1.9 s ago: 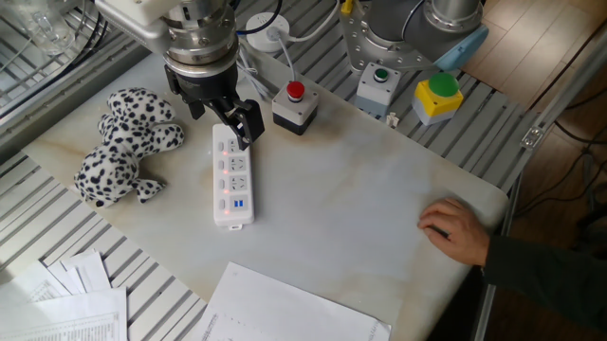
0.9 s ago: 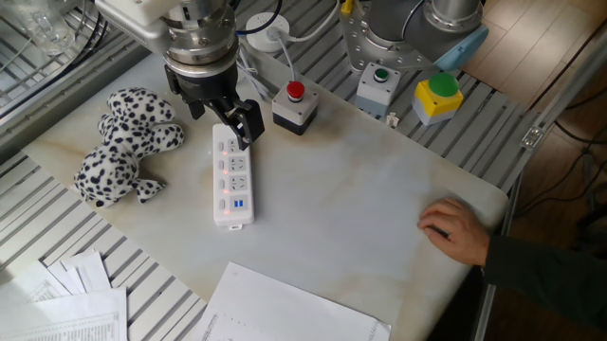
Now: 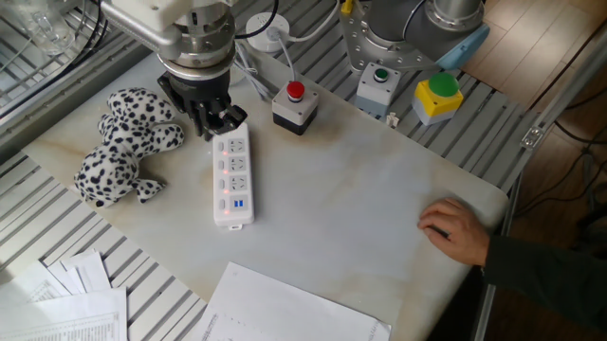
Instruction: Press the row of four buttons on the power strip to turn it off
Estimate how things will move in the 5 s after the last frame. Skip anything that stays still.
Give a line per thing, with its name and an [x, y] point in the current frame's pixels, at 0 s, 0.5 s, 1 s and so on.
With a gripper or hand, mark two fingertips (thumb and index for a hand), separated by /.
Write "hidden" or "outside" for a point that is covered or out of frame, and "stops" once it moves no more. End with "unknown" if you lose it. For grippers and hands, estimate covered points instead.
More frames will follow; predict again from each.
white power strip: [233, 175] [233, 175] [233, 175] [233, 175] [233, 175] [233, 175] [233, 175] [233, 175] [231, 175] [225, 176] [219, 176]
human hand: [425, 230]/[418, 224] [425, 230]/[418, 224] [425, 230]/[418, 224] [425, 230]/[418, 224] [425, 230]/[418, 224] [425, 230]/[418, 224] [424, 231]/[417, 226] [349, 246]/[335, 222] [304, 252]/[286, 221] [284, 249]/[265, 224] [264, 247]/[245, 228]
gripper: [208, 132]/[208, 132] [206, 129]/[205, 129] [196, 120]/[195, 120] [193, 114]/[193, 113] [199, 106]/[198, 106] [200, 109]/[200, 109] [213, 119]/[213, 119] [214, 134]/[213, 134] [216, 140]/[216, 140] [215, 144]/[214, 144] [211, 147]/[210, 147]

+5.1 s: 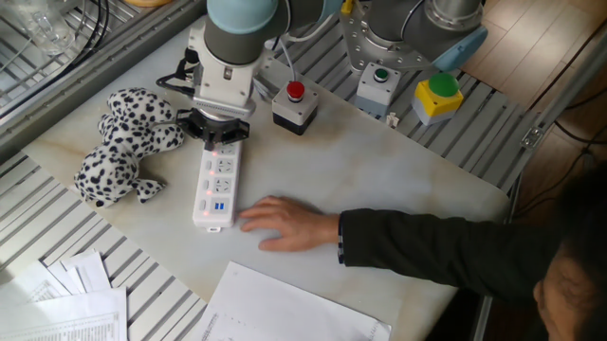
white power strip: [218, 176] [219, 176] [220, 175] [220, 175] [219, 175] [219, 175] [221, 174] [224, 171] [228, 170] stops
human hand: [260, 246]/[241, 228] [260, 246]/[242, 229] [260, 246]/[242, 229] [259, 249]/[240, 231] [253, 263]/[228, 242] [245, 268]/[219, 246] [240, 264]/[221, 241] [241, 258]/[228, 234] [246, 254]/[238, 230] stops
gripper: [210, 147]/[210, 147] [209, 148]/[209, 148] [217, 142]/[216, 142] [212, 143]/[211, 143] [209, 151]/[209, 151] [208, 158]/[207, 158] [208, 164]/[208, 164] [216, 162]/[215, 162] [224, 171]/[224, 170] [219, 177]/[219, 177] [216, 176]/[215, 176]

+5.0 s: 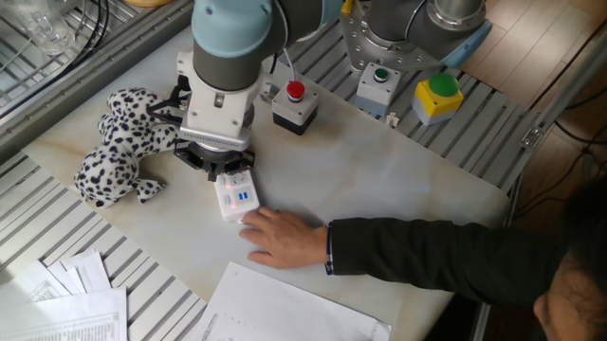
human hand: [249, 257]/[240, 233] [249, 257]/[240, 233] [249, 257]/[240, 233] [249, 257]/[240, 233] [249, 257]/[240, 233] [249, 257]/[240, 233] [249, 257]/[240, 233] [252, 244]/[247, 220] stops
gripper: [215, 176]/[214, 176] [221, 178]/[221, 178] [224, 181]/[223, 181] [224, 181]/[224, 181] [225, 180]/[224, 180] [222, 177]/[222, 177] [228, 176]/[227, 175] [235, 176]/[235, 176] [230, 186]/[230, 186] stops

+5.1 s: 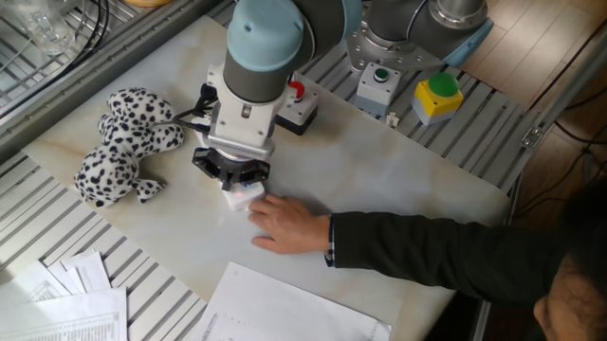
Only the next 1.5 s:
gripper: [228, 186]/[228, 186] [232, 185]/[231, 185] [234, 185]/[233, 185] [238, 178]/[237, 178]

